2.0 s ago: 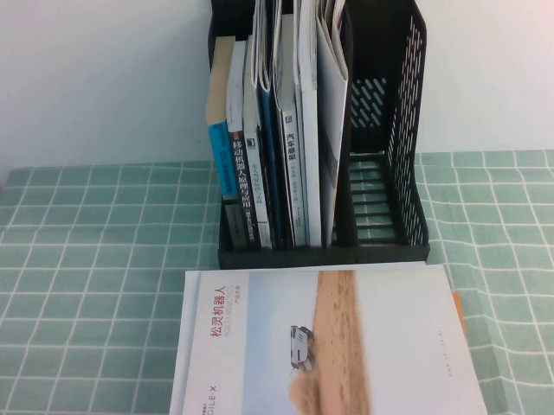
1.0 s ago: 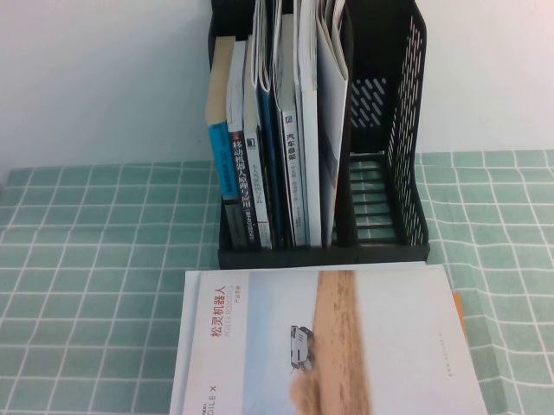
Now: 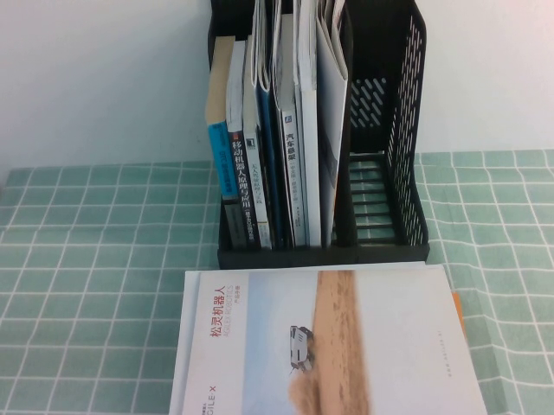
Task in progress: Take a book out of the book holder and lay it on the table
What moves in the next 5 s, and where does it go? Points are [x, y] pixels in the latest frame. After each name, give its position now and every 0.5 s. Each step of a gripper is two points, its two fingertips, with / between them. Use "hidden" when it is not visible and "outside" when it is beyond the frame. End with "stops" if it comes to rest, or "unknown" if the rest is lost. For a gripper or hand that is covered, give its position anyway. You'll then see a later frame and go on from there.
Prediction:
white booklet with desert car cover: [332, 119] [332, 119] [332, 119] [332, 119] [332, 119] [330, 119] [335, 123] [345, 123] [366, 100] [413, 73] [519, 58]
robot's left gripper: outside outside [93, 178]/[93, 178] [251, 101]/[251, 101] [343, 114]/[343, 114] [330, 93]/[330, 93] [329, 93]/[329, 93] [351, 104]/[351, 104] [323, 15]/[323, 15] outside [316, 27]/[316, 27]
robot's right gripper: outside outside outside outside [439, 182]/[439, 182] [342, 157]/[362, 140] [328, 142]/[347, 130] [356, 126]/[357, 125] [393, 103]/[395, 102] [444, 24]/[446, 23] outside

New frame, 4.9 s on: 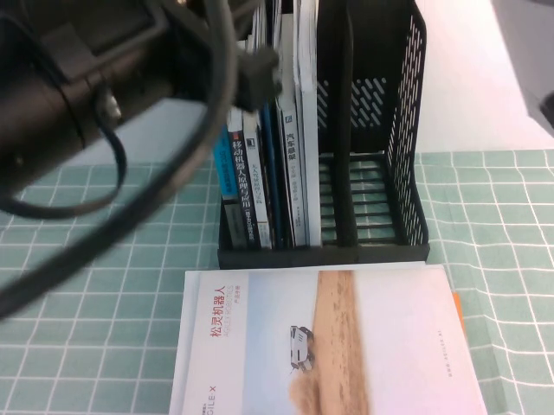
white booklet with desert car cover: [537, 39] [450, 136] [353, 211] [326, 306] [322, 347] stops
robot's left gripper: outside [286, 254]/[286, 254] [203, 245]/[203, 245] [199, 233]/[199, 233] [199, 211]/[199, 211] [161, 159]/[161, 159] [46, 153]/[46, 153] [74, 224]/[74, 224] [95, 281]/[95, 281] [97, 288]/[97, 288] [100, 305]/[100, 305]
robot's right gripper: outside [477, 107]/[478, 105] [337, 248]/[337, 247] [279, 363]/[279, 362] [264, 412]/[263, 405] outside [239, 400]/[239, 363] [473, 98]/[473, 98] outside outside outside

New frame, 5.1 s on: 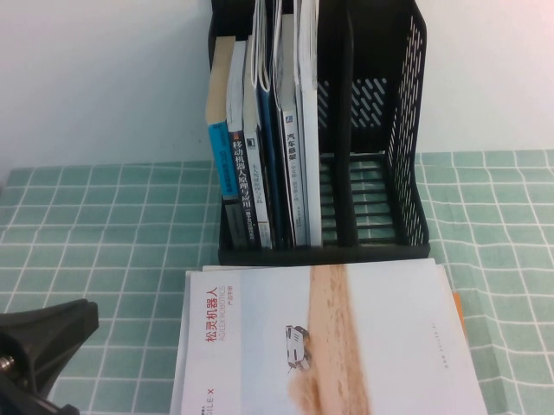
robot's left gripper: [99, 306]/[99, 306] outside outside outside outside stops

